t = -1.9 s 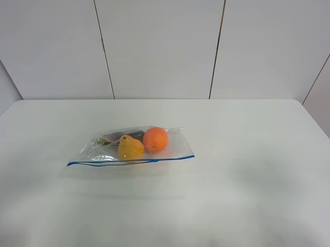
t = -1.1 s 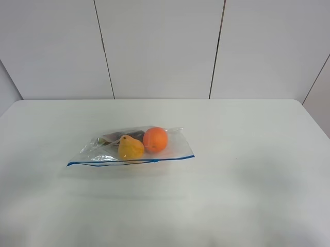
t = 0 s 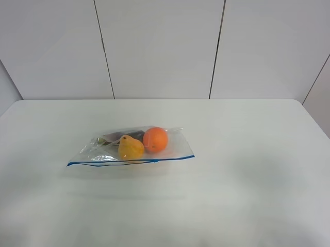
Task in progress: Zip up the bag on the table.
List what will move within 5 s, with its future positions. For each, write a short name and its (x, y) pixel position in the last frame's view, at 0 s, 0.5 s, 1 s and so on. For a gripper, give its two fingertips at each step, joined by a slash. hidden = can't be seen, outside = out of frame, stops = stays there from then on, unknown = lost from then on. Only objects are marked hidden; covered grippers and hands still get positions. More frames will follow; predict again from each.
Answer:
right gripper: outside outside outside (213, 129)/(232, 152) (188, 148)/(206, 168) (181, 151)/(197, 169) (180, 144)/(193, 160) (177, 144)/(189, 161) (176, 144)/(185, 159) (179, 148)/(181, 153) (180, 150)/(180, 152)

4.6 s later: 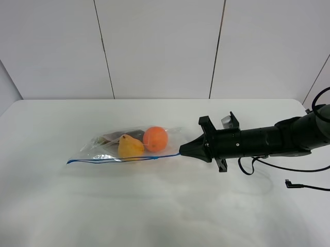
left gripper: outside outside outside outside outside (25, 114)/(50, 141) (29, 112)/(54, 139) (68, 115)/(90, 138) (105, 124)/(124, 144) (127, 139)/(144, 158) (144, 147)/(158, 166)
right gripper: (179, 150)/(180, 152) (180, 150)/(180, 153) (180, 151)/(181, 153) (180, 152)/(181, 154) (180, 153)/(181, 155) (180, 153)/(181, 155) (180, 154)/(181, 156) (180, 154)/(181, 156) (180, 154)/(181, 156) (179, 148)/(179, 150) (177, 144)/(178, 146)

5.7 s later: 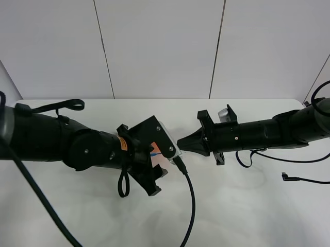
left gripper: (155, 153)/(168, 172) (154, 154)/(165, 172) (159, 155)/(166, 165) (162, 159)/(163, 161) (158, 160)/(160, 162) (127, 158)/(129, 160) (98, 157)/(100, 160) (92, 151)/(94, 155) (86, 144)/(88, 151) (80, 138)/(83, 147) (51, 107)/(59, 118)

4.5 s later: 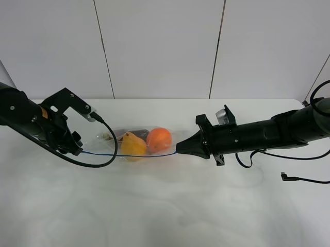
left gripper: (79, 137)/(82, 147) (50, 106)/(58, 117) (16, 101)/(27, 110) outside outside outside outside outside outside outside outside
right gripper: (176, 148)/(177, 150) (176, 149)/(177, 151) (177, 151)/(178, 153) (178, 152)/(178, 154) (179, 153)/(179, 155) (179, 154)/(180, 156) (180, 155)/(180, 157) stops

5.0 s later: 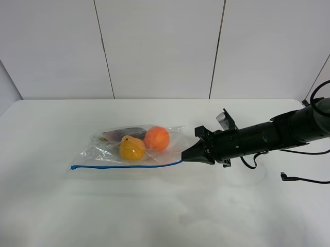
right gripper: (181, 155)/(182, 157) (181, 155)/(182, 157) (180, 154)/(183, 158) (176, 151)/(185, 159) (176, 150)/(185, 158) (176, 152)/(186, 159) (180, 154)/(190, 158) (192, 138)/(203, 137) (212, 122)/(227, 122) (232, 105)/(250, 105) (252, 90)/(271, 88)

